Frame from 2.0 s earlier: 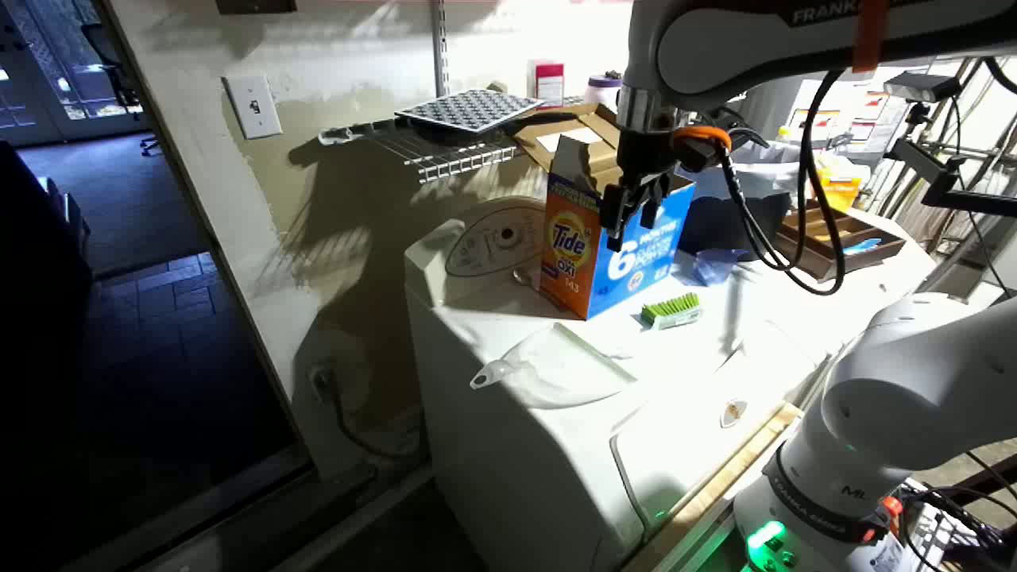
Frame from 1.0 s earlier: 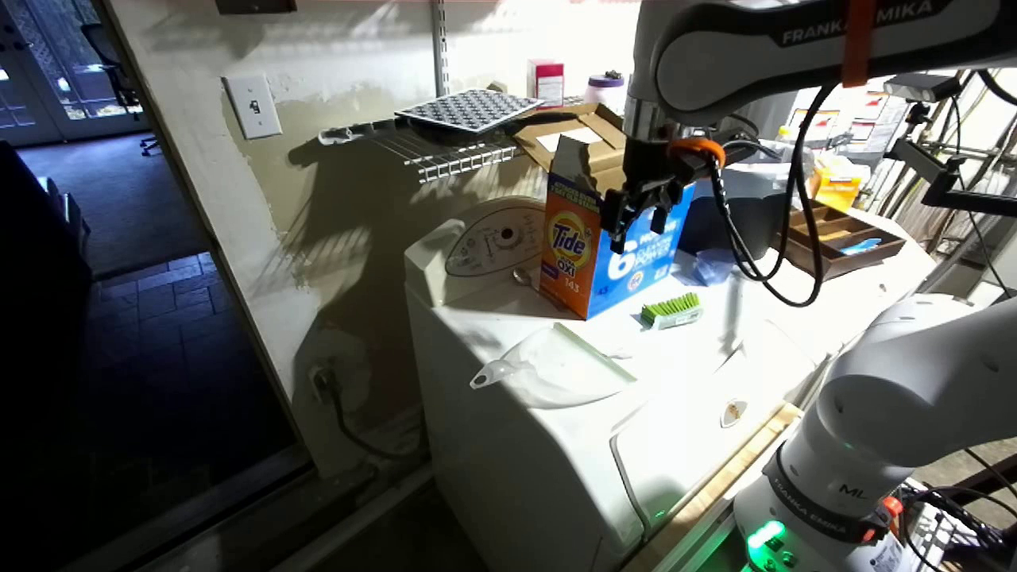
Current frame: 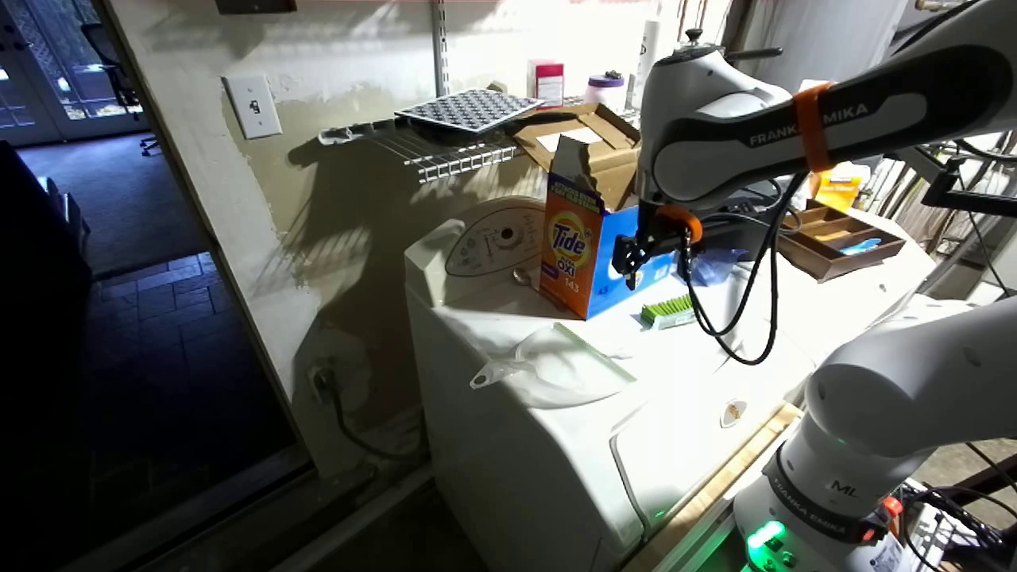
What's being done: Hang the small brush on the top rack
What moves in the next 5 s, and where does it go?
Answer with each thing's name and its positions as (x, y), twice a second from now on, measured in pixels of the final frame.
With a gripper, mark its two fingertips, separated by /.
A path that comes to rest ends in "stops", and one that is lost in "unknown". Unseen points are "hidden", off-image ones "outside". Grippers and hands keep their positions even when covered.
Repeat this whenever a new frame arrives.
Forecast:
small brush with green bristles: (648, 321) (648, 321) (648, 321) (648, 321) (648, 321) (648, 321) (648, 321) (651, 324) (659, 326) (674, 299) (667, 276)
gripper: (680, 274)/(633, 285) (688, 288)/(639, 292) (684, 318)/(636, 318) (684, 315)/(637, 315) (675, 318)/(630, 315) (678, 332)/(634, 328) (672, 338)/(647, 336) (664, 336)/(659, 335) (672, 333)/(667, 332) (678, 314)/(673, 313) (652, 282)/(648, 280)

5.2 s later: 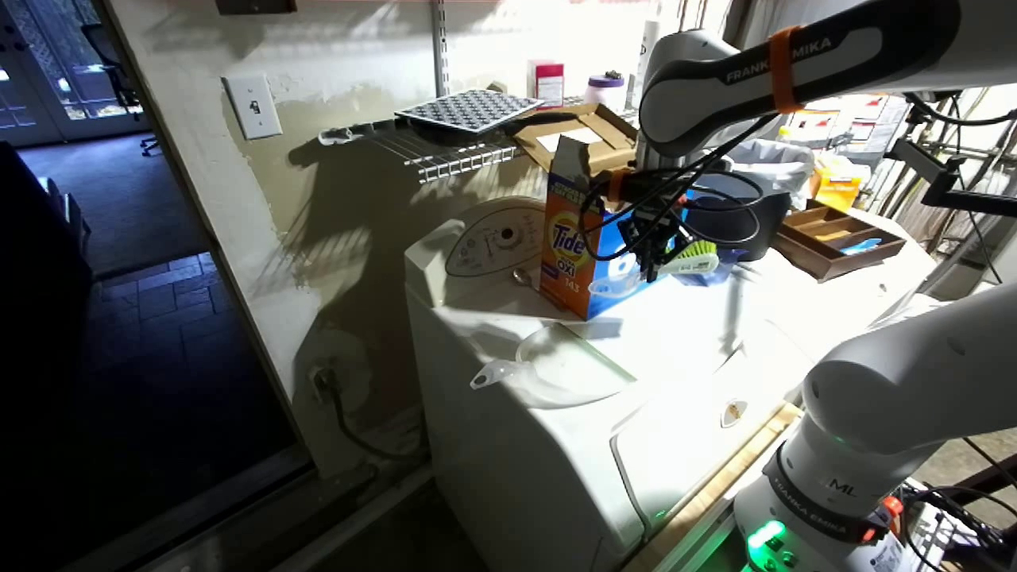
small brush with green bristles: (659, 267) (658, 266) (647, 253) (620, 229) (587, 204) (569, 191) (561, 182) (540, 155) (516, 114) (511, 102) (513, 99)
gripper: (651, 279)/(646, 278) (651, 281)/(646, 279) (643, 263)/(639, 260) (601, 234)/(597, 231) (559, 200)/(556, 196) (547, 192)/(545, 188) (542, 189)/(540, 186) (515, 148)/(515, 144) (491, 106)/(491, 101) (484, 95)/(484, 90) (485, 95)/(486, 90)

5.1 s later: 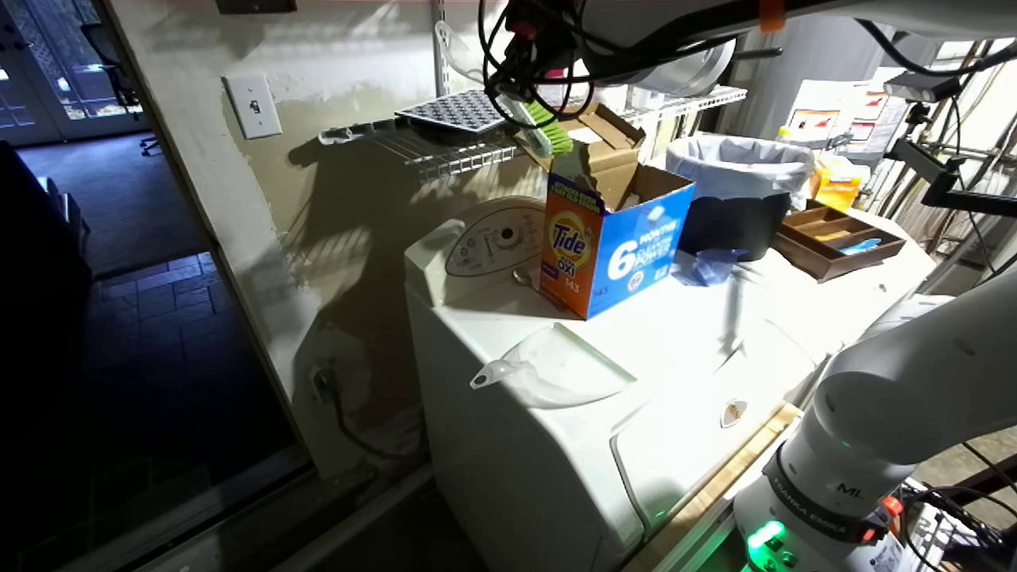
small brush with green bristles: (513, 98) (514, 70) (515, 42) (508, 23) (492, 13) (484, 10) (484, 12) (482, 13) (480, 13) stops
gripper: (489, 91)/(490, 86) (487, 40)/(488, 34) (482, 18)/(484, 11) (470, 9)/(472, 2) outside outside outside outside stops

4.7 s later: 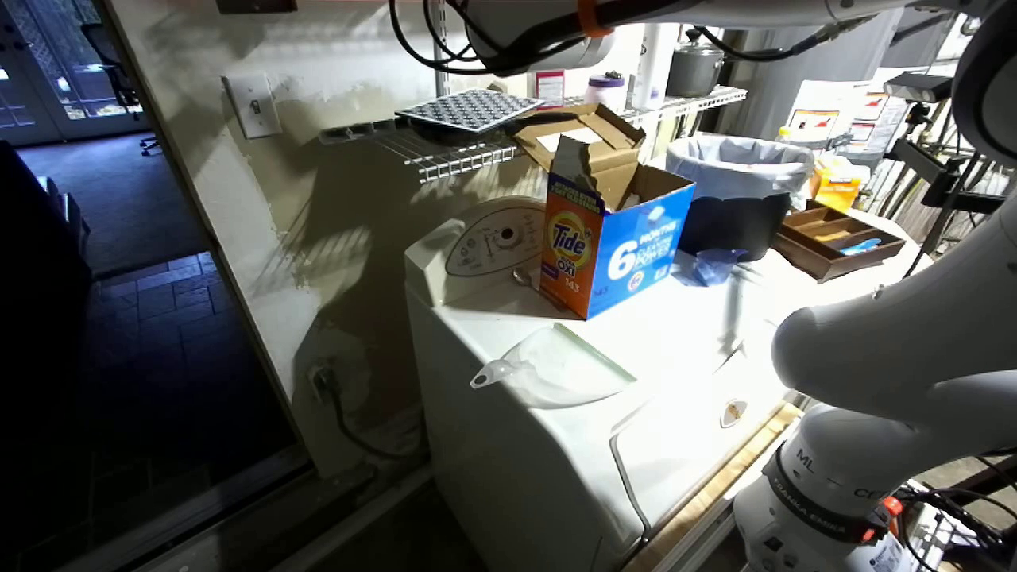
small brush with green bristles: (478, 13) (467, 15) (458, 21) (454, 35) (453, 38) (451, 29) (462, 18) (464, 20) (467, 34) stops
gripper: outside outside outside (417, 8)/(420, 4) (411, 10)/(414, 5) outside outside outside outside (430, 20)/(433, 16) (428, 11)/(431, 6)

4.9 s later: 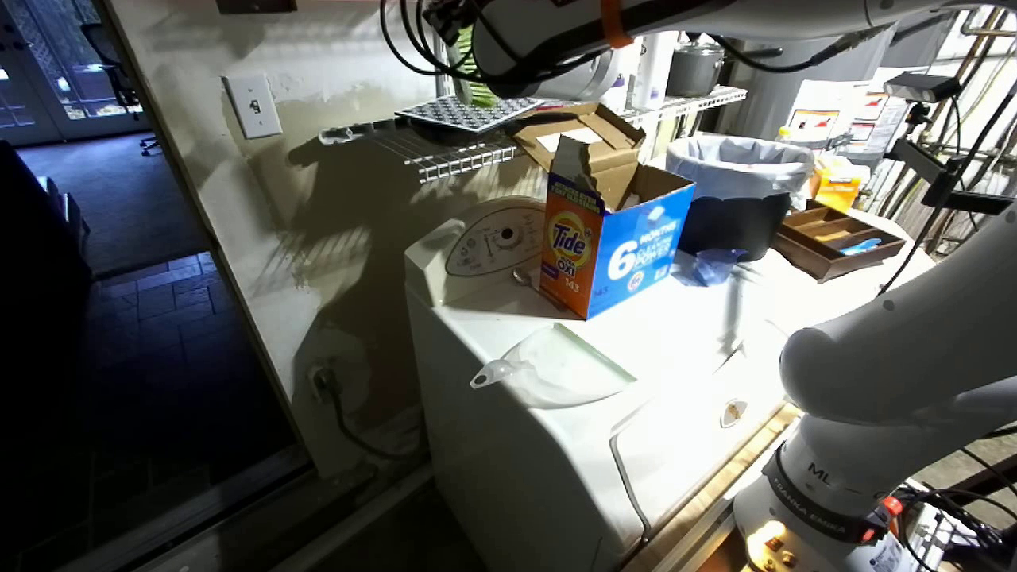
small brush with green bristles: (467, 43) (470, 36) (467, 30) stops
gripper: (426, 14)/(429, 9) (431, 3)/outside outside outside stops

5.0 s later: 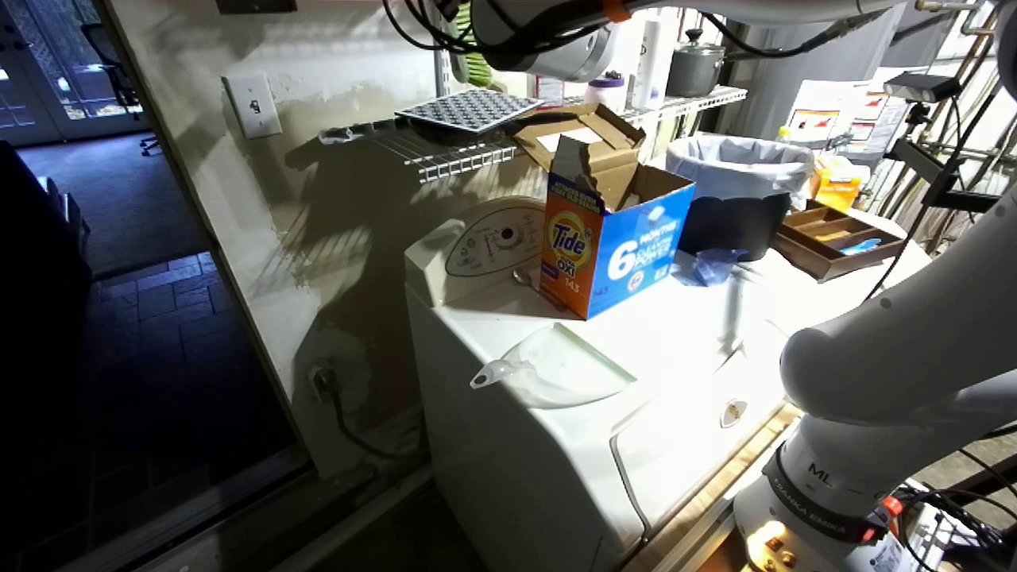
small brush with green bristles: (466, 24) (451, 31) (437, 39) (433, 43) (420, 44) stops
gripper: outside outside (417, 25)/outside (415, 27)/outside (417, 20)/outside (418, 8)/outside (430, 2)/outside (451, 2)/outside (492, 2)/outside (496, 4)/outside (503, 29)/outside

